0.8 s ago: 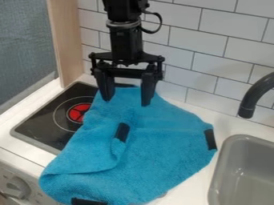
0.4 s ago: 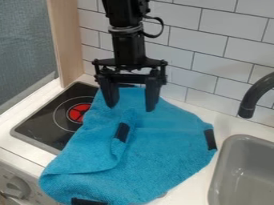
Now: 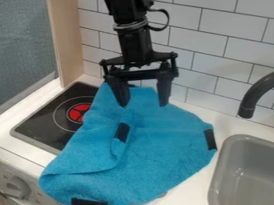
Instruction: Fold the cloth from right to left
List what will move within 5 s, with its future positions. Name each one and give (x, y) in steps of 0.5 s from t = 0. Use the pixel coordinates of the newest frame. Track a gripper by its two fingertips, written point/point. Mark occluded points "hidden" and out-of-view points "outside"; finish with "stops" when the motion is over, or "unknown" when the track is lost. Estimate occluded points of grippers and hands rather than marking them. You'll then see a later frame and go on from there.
blue cloth: (128, 148) (128, 148) (128, 148) (128, 148) (128, 148) (128, 148) (130, 149) (134, 149) (135, 149) (137, 150) (138, 149)
black robot gripper: (124, 106)/(163, 106) (157, 116)/(199, 116) (177, 129)/(215, 129) (186, 135)/(220, 134) (194, 132)/(227, 130) (200, 132)/(231, 130) (205, 135)/(227, 133) (212, 137)/(221, 136) (214, 137)/(220, 137) (217, 138)/(222, 137) (217, 123)/(222, 123)

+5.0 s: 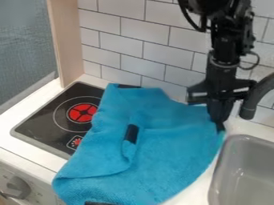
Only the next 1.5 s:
blue cloth: (138, 149) (136, 146) (129, 149) (123, 151)
black robot gripper: (217, 123)/(222, 123) (202, 114)/(207, 113) (168, 114)/(173, 113) (134, 114)/(139, 113)

